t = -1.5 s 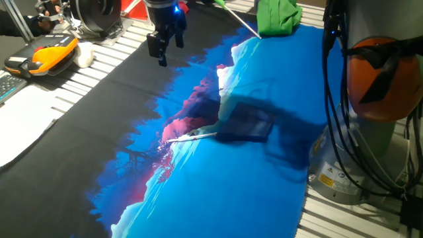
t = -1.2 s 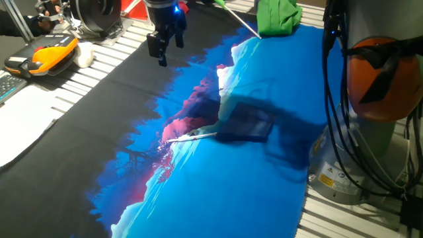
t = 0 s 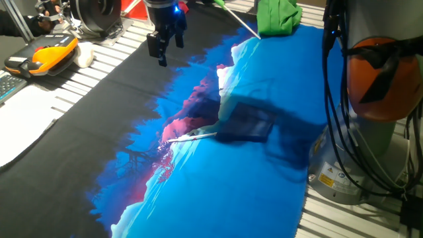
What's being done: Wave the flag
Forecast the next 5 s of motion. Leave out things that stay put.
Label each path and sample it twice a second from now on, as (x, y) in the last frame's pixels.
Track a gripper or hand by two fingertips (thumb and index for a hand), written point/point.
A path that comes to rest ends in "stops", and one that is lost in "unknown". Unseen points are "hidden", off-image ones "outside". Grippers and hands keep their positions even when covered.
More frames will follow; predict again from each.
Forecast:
rolled green flag on white stick: (229, 11) hidden hidden (145, 26) (151, 34) (151, 21) (145, 27) (145, 13) hidden (178, 13) (180, 5)
gripper: (164, 64)/(180, 47) (164, 64)/(180, 47) (164, 64)/(180, 47) (164, 64)/(180, 47) (167, 64)/(178, 52) (171, 62)/(176, 57) (173, 59)/(173, 59) stops

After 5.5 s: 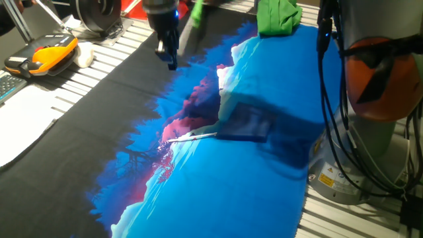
blue flag on white stick: (238, 124) (238, 124) (206, 121) (161, 113) (125, 105) (112, 102) stops
rolled green flag on white stick: (196, 20) (252, 53) (236, 84) (204, 68) (168, 51) (159, 40) (172, 29) (170, 26) (163, 33) (165, 38) hidden
human hand: outside (229, 20)/(237, 23) (230, 39)/(235, 44) (212, 27)/(216, 34) (194, 18)/(193, 28) (186, 15)/(184, 25) outside (188, 2)/(190, 6) (186, 4)/(187, 10) (189, 5)/(191, 9) outside
gripper: (173, 68)/(174, 66) (173, 88)/(176, 82) (174, 105)/(178, 99) (167, 105)/(173, 95) (164, 99)/(168, 92) (166, 95)/(166, 95) (165, 96)/(166, 94) (148, 96)/(153, 90) (139, 101)/(145, 96) (143, 101)/(145, 99) (146, 99)/(146, 99)

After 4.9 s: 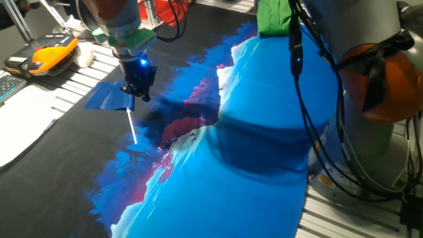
rolled green flag on white stick: hidden (156, 33) (153, 40) (153, 41) (150, 32) (155, 31) (156, 29) (154, 28) (152, 28) (155, 24) (154, 27)
gripper: (146, 99)/(146, 99) (146, 99)/(146, 99) (138, 103)/(140, 102) (125, 111)/(134, 107) (124, 118)/(133, 115) (125, 122)/(134, 120) (127, 126)/(135, 124) (127, 126)/(135, 124) (130, 124)/(131, 123) (128, 123)/(132, 122) (125, 124)/(134, 121)

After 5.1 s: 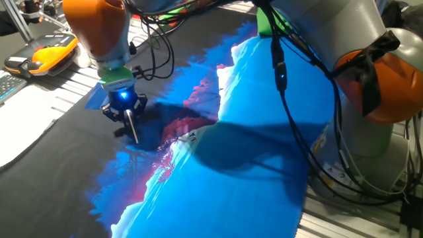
blue flag on white stick: (114, 101) (114, 101) (112, 101) (111, 100) (111, 98) (119, 90) (126, 76) (130, 63) (131, 58) (140, 47) (144, 30)
rolled green flag on white stick: (153, 28) (163, 37) (162, 41) (162, 37) (165, 22) (159, 13) (156, 16) (153, 16) (147, 13) (140, 8) hidden
gripper: (126, 125)/(134, 122) (127, 126)/(135, 123) (129, 126)/(133, 124) (130, 121)/(131, 121) (130, 112)/(131, 111) (137, 96)/(138, 95) (147, 75)/(148, 74) (146, 62)/(147, 62) (146, 62)/(148, 61) (159, 44)/(160, 44) (168, 21)/(169, 20)

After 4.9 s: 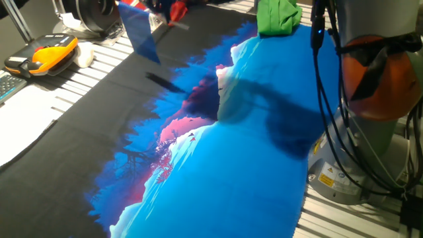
blue flag on white stick: (144, 30) (145, 30) (145, 36) (142, 47) (143, 50) (149, 47) (153, 42) (154, 38) (144, 38) (137, 43) (131, 46)
rolled green flag on white stick: hidden hidden (167, 13) hidden (218, 11) (232, 15) (235, 17) stops
gripper: (166, 24)/(167, 24) (170, 19)/(171, 18) (165, 31)/(167, 31) (156, 43)/(157, 43) (152, 46)/(153, 46) (152, 45)/(154, 45) (154, 37)/(156, 37) (154, 36)/(156, 36) (152, 36)/(154, 35) stops

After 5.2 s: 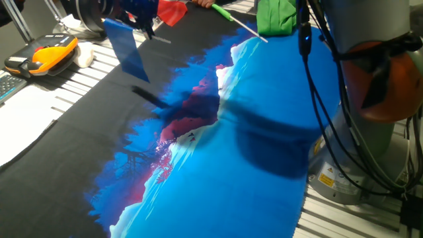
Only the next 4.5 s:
blue flag on white stick: (129, 48) (127, 48) (137, 40) (143, 38) (140, 41) (140, 48) (140, 55) (147, 51) (157, 43) (166, 35)
gripper: (150, 37)/(151, 36) (155, 31)/(156, 30) (169, 21)/(170, 20) (171, 20)/(172, 19) (165, 30)/(166, 29) (165, 51)/(166, 51) (165, 50)/(166, 49) (174, 36)/(175, 35) (186, 27)/(187, 25) (196, 19)/(196, 18)

